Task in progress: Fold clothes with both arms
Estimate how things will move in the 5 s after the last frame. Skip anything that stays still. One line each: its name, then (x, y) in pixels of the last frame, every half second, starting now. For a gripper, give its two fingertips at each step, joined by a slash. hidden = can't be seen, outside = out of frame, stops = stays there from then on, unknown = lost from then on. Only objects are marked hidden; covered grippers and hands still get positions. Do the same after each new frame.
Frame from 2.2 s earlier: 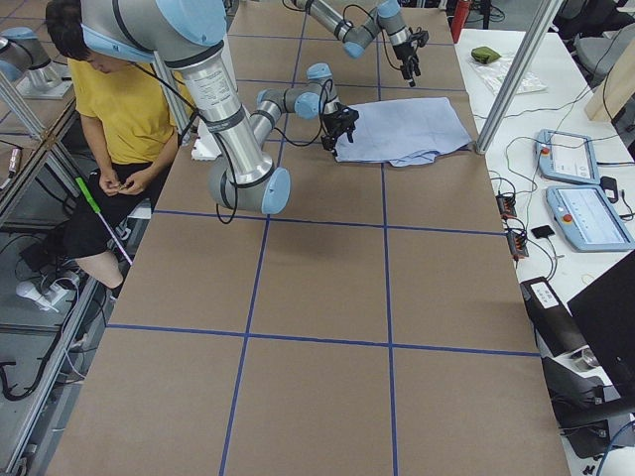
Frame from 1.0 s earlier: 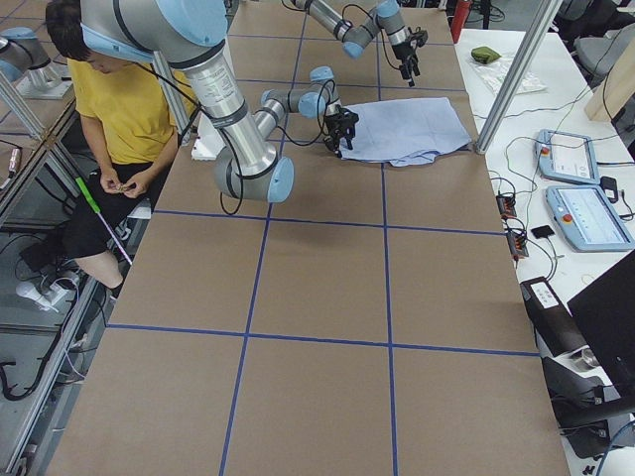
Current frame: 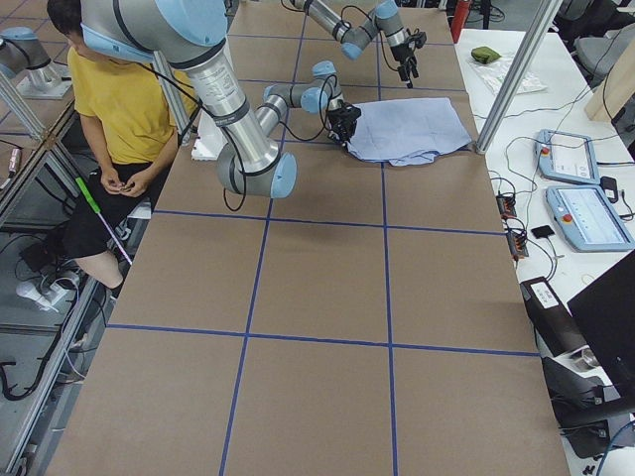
light blue shirt: (402, 130) (402, 130) (402, 130) (402, 130) (402, 130) (395, 132) (373, 138) (353, 143) (343, 145) (333, 147) (336, 148)
robot's left gripper: (416, 79)/(410, 89) (400, 81)/(396, 90) (357, 91)/(353, 97) (334, 105)/(332, 109) (330, 112)/(329, 114) (329, 115)/(329, 115) (322, 110)/(322, 110) (290, 90)/(290, 90) (276, 73)/(276, 73) (305, 85)/(305, 85) (350, 92)/(350, 92)
robot's right gripper: (351, 147)/(345, 151) (349, 148)/(348, 148) (350, 147)/(349, 147) (350, 146)/(349, 147) (350, 146)/(349, 147) (350, 148)/(349, 148) (325, 144)/(324, 144) (281, 125)/(280, 125) (277, 121)/(276, 122) (305, 123)/(305, 124) (336, 135)/(335, 136)

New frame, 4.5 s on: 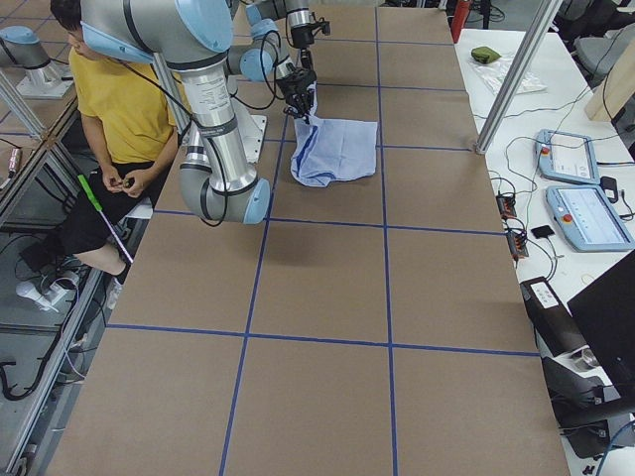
light blue shirt: (332, 147) (337, 148) (341, 149) (344, 149) stops
robot's left gripper: (309, 86)/(309, 86) (353, 93)/(353, 93) (372, 110)/(372, 110) (375, 116)/(375, 116) (379, 104)/(376, 110) (381, 88)/(374, 97) (373, 65)/(364, 74) (371, 25)/(359, 36) outside/(362, 2) outside outside
robot's right gripper: (308, 123)/(307, 124) (338, 137)/(338, 137) (357, 149)/(356, 149) (363, 154)/(362, 155) (371, 141)/(362, 152) (363, 134)/(353, 149) (384, 137)/(377, 153) (403, 164)/(403, 184) (388, 233)/(396, 261) (328, 301)/(332, 337) (313, 310)/(312, 346)

